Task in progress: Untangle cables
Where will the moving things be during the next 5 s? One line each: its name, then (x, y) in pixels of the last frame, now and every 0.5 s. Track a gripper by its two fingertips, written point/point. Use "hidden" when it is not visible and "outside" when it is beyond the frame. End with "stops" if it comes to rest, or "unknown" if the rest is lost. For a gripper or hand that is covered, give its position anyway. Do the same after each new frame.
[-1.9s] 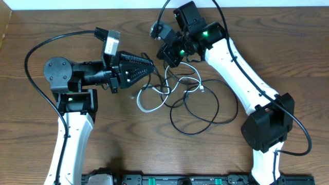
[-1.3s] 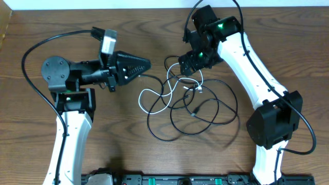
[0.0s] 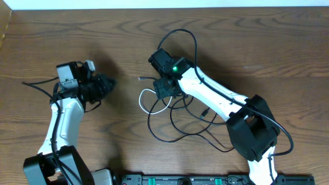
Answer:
white cable: (171, 88) (171, 88) (170, 90) (176, 69) (182, 48) (211, 38) (278, 29) (321, 37) (327, 76) (325, 85) (325, 85)
long black cable: (198, 99) (198, 99) (198, 99) (196, 98) (195, 98) (191, 88) (190, 85) stops
short black cable: (191, 119) (191, 119) (191, 119) (194, 117) (196, 115) stops
robot's left gripper: (111, 84)/(114, 81) (103, 91)/(108, 89) (103, 93)/(108, 91) (103, 95)/(109, 92) (110, 94)/(116, 92) (126, 94)/(132, 93) (134, 93)/(143, 92) (138, 92)/(147, 92) (138, 92)/(147, 92) (138, 93)/(147, 93) (145, 88)/(153, 88)
robot's right gripper: (160, 93)/(175, 89) (161, 95)/(172, 93) (166, 94)/(166, 94) (162, 71)/(162, 71) (189, 18)/(189, 18) (218, 0)/(218, 0) outside outside outside outside (303, 59)/(321, 76)

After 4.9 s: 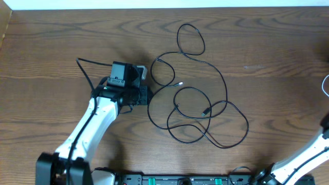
long black cable: (190, 85) (190, 85) (190, 85) (190, 85) (190, 85) (197, 86) (217, 88) (229, 88) (242, 87) stops
short black cable: (197, 113) (197, 113) (197, 113) (197, 113) (197, 113) (198, 109) (202, 101) (203, 102) stops
robot's left gripper: (144, 93)/(152, 94) (141, 92)/(153, 94) (140, 94)/(153, 96) (140, 94)/(153, 96) (140, 94)/(153, 96) (140, 95)/(153, 97) (140, 95)/(153, 97) (140, 95)/(153, 97) (148, 99)/(161, 105) (185, 111)/(190, 129) (193, 111)/(196, 129)
robot's right gripper: (324, 60)/outside (222, 78)/(239, 77) (183, 68)/(199, 54) (175, 64)/(191, 50) (177, 59)/(184, 53) (196, 51)/(196, 51) outside outside outside outside outside

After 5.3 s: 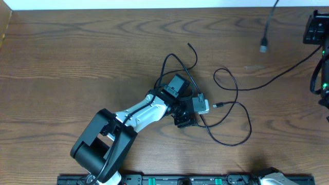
long black cable: (241, 85) (240, 85) (239, 85) (247, 89) (250, 98) (235, 103) (221, 108) (203, 117) (198, 121) (197, 120) (193, 119)
short black cable: (205, 103) (205, 103) (198, 91) (140, 85) (121, 79) stops
robot's left gripper: (196, 110)/(197, 125) (197, 111)/(198, 123) (192, 95)/(192, 96) (116, 66)/(117, 67) (105, 65)/(106, 66) stops
robot's right gripper: outside outside outside outside outside (277, 69)/(277, 69) (231, 92)/(231, 92) (213, 115)/(213, 115) (208, 114)/(210, 113) (198, 137)/(211, 130) (184, 146)/(202, 132)

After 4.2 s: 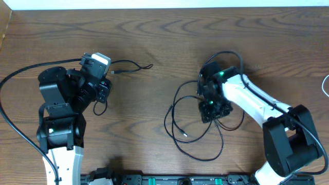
long black cable: (198, 121) (195, 120) (192, 119) (189, 117) (185, 111) (177, 111) (178, 111) (185, 106) (202, 98) (221, 97) (234, 102)
robot's right gripper: (204, 120)/(213, 117) (194, 145)/(209, 136) (180, 144)/(197, 129) (184, 134)/(206, 127) (178, 122)/(199, 120) (158, 126)/(179, 123) (176, 115)/(189, 115) (201, 111)/(201, 111) (282, 42)/(282, 42) outside outside

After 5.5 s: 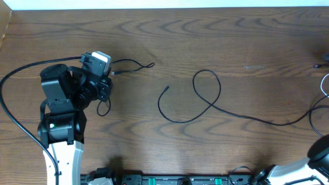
long black cable: (239, 104) (239, 104) (239, 104) (240, 104) (240, 105) (250, 104) (279, 89) (310, 96) (316, 97) stops
robot's right gripper: (323, 56)/outside (232, 75)/(252, 69) (204, 104)/(222, 93) (207, 113)/(231, 112) (214, 118)/(231, 118) (218, 112)/(218, 112) (308, 39)/(308, 39) outside outside (301, 80)/(321, 99) (298, 95)/(312, 110)

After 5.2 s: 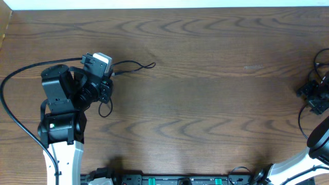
long black cable: (315, 95) (315, 95) (315, 95) (315, 95) (315, 94) (324, 76) (324, 78) (322, 84) stops
short black cable: (124, 80) (124, 80) (124, 80) (124, 80) (124, 80) (124, 80) (125, 80) (127, 80) (136, 80) (138, 81) (140, 81)
robot's left gripper: (110, 69)/(111, 70) (110, 69)/(111, 70) (110, 69)/(111, 70) (110, 69)/(111, 70) (111, 70)/(112, 70) (111, 71)/(112, 71) (111, 71)/(112, 71) (118, 70)/(118, 71) (135, 68)/(135, 69) (135, 68)/(135, 69) (132, 65)/(132, 66)
robot's right gripper: (300, 96)/(312, 109) (301, 103)/(311, 113) (305, 104)/(310, 109) (304, 106)/(308, 110) (308, 105)/(308, 105) outside outside (263, 48)/(283, 58) (192, 66)/(208, 52) (160, 76)/(166, 51) (199, 57)/(218, 38)

